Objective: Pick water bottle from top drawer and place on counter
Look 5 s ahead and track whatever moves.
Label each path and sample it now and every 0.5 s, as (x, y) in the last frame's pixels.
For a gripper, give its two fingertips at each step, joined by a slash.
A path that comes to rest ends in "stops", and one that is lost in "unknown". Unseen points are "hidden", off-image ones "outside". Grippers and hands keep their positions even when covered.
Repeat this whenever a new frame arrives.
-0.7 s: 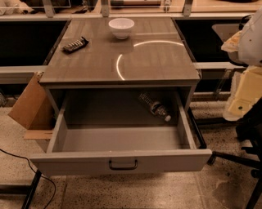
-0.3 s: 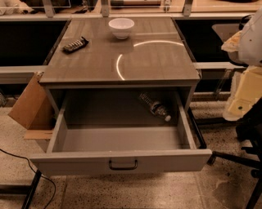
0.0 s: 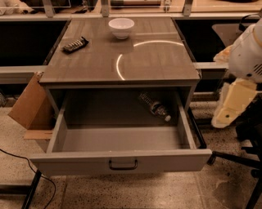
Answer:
yellow two-finger robot gripper: (216, 125)/(214, 59) (201, 129)/(203, 70) (190, 135)/(195, 81) (179, 140)/(189, 92) (169, 145)/(183, 103) (160, 141)/(175, 103) (152, 138)/(168, 102) (147, 136)/(164, 104) (144, 133)/(162, 103) (144, 128)/(161, 100) (143, 126)/(160, 99)

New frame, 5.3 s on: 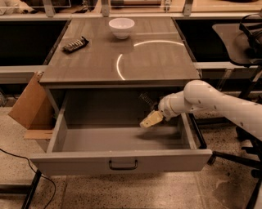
clear plastic water bottle: (154, 106) (147, 109) (145, 107) (148, 104) (152, 100) (154, 96) (157, 82) (154, 60) (147, 48) (144, 46) (141, 51)
yellow two-finger robot gripper: (142, 125)/(160, 98) (141, 121)/(154, 103) (145, 117)/(154, 103) (149, 114)/(157, 99) (158, 110)/(163, 94) (160, 107)/(165, 90) (166, 93)/(169, 74) (161, 71)/(166, 53) (153, 59)/(160, 43) (147, 57)/(155, 42) (142, 60)/(152, 42)

